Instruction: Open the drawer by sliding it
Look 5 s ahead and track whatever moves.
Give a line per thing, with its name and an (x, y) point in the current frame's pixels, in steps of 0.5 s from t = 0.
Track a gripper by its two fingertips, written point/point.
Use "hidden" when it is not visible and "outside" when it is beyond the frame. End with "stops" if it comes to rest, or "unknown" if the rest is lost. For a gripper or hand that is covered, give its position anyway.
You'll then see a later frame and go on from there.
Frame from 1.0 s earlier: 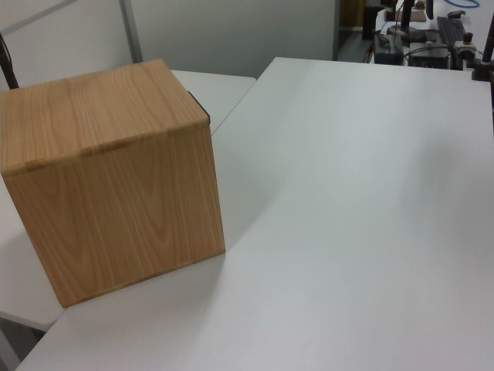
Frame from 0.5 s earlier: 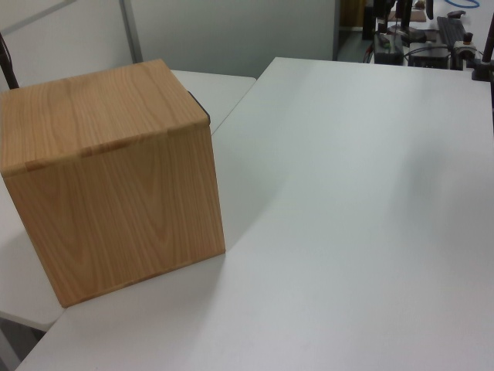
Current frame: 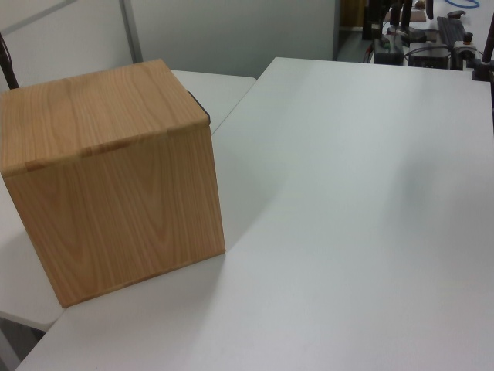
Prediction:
wooden drawer with black handle: (130, 133) (130, 133) (130, 133) (130, 133) (130, 133) (130, 133) (130, 133) (130, 133) (133, 132) (139, 131) (176, 123)
gripper: (394, 26)/(377, 39) (387, 36)/(369, 47) (370, 52)/(345, 54) (327, 63)/(298, 52) (278, 86)/(248, 70) (249, 101)/(219, 85) (227, 109)/(202, 94) (213, 116)/(191, 103) (200, 113)/(193, 108) (203, 109)/(198, 106) (251, 74)/(247, 73)

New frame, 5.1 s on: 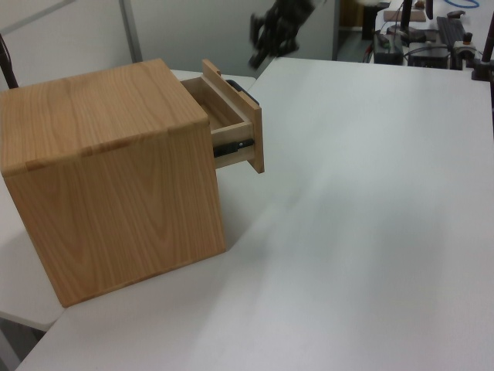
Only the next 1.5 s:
gripper: (255, 66)/(252, 64) (277, 70)/(275, 69) (324, 81)/(312, 80) (362, 63)/(347, 78)

